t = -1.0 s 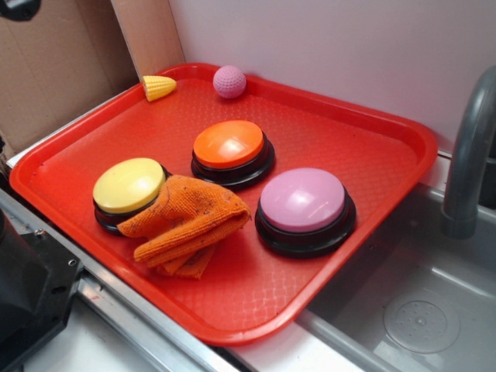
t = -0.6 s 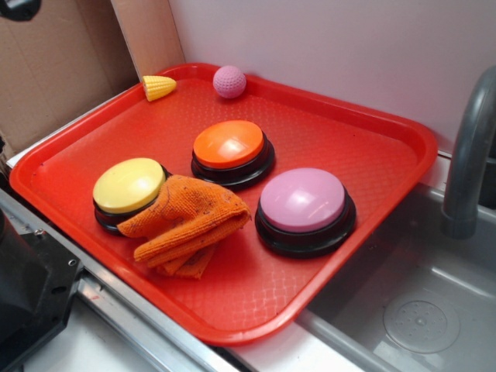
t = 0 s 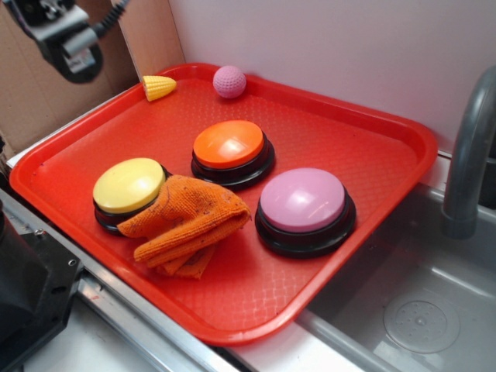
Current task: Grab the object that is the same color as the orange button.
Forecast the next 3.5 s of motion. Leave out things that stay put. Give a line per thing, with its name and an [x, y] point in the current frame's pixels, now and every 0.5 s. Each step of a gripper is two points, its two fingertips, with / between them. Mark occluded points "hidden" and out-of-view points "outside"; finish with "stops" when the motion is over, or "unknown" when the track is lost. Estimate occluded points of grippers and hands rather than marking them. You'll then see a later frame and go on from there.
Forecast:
orange cloth: [187, 224] [187, 224] [187, 224] [188, 225] [193, 231] [193, 228] [188, 211] [182, 194]
robot's right gripper: [62, 46]/[94, 76] [113, 94]/[150, 136] [137, 153]/[178, 202] [160, 190]/[203, 239] [181, 213]/[223, 261] [189, 222]/[222, 257] [195, 227]/[213, 244] [188, 203]/[202, 213]

